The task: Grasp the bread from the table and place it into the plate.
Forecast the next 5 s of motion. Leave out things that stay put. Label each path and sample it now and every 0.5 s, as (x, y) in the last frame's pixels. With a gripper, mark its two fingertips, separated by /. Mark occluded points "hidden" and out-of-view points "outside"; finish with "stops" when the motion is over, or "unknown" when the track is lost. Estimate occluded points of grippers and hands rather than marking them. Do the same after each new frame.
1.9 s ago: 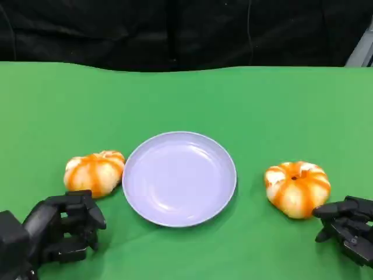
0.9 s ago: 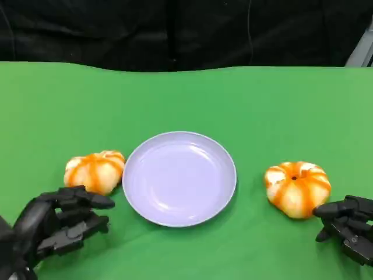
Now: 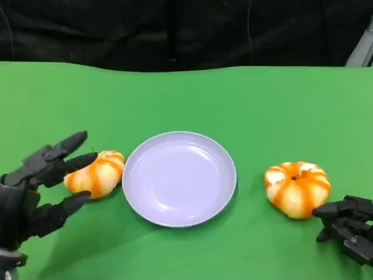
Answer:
orange striped bread bun: (95, 174) (95, 174) (95, 174) (95, 174) (95, 174) (96, 173) (97, 172) (96, 172) (94, 171) (85, 160) (84, 147)
left gripper: (90, 194)/(86, 134) (106, 203)/(106, 148) (109, 199)/(109, 147) (108, 195)/(109, 148) (109, 201)/(109, 157) (112, 199)/(111, 156) (107, 195)/(111, 155) (100, 192)/(110, 157) (97, 191)/(109, 161) (93, 182)/(98, 154) (94, 171)/(94, 143)

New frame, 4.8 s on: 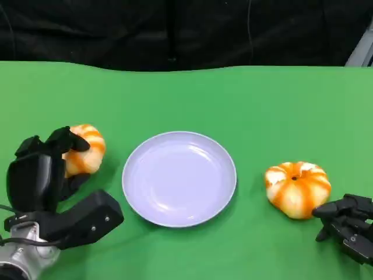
orange striped bread bun: (78, 151) (95, 144) (119, 146) (142, 159) (160, 179) (166, 188) (167, 187) stops
left gripper: (89, 175)/(89, 147) (103, 168)/(105, 140) (123, 173)/(129, 145) (143, 185)/(153, 159) (158, 204)/(171, 178) (165, 213)/(179, 183) (170, 208)/(179, 168) (176, 204)/(180, 153) (179, 200)/(177, 139) (174, 192)/(167, 125) (164, 181)/(153, 110)

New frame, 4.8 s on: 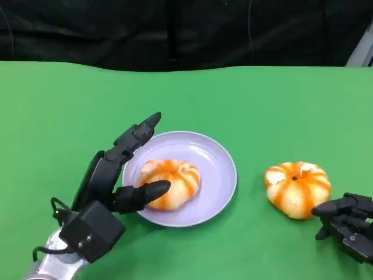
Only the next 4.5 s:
left gripper: (170, 184)/(160, 113) (156, 178)/(145, 109) (140, 174)/(127, 111) (112, 174)/(99, 122) (105, 182)/(95, 136) (104, 192)/(102, 153) (95, 222)/(120, 207) (95, 228)/(114, 224) (99, 232)/(114, 230) (100, 233)/(115, 232)

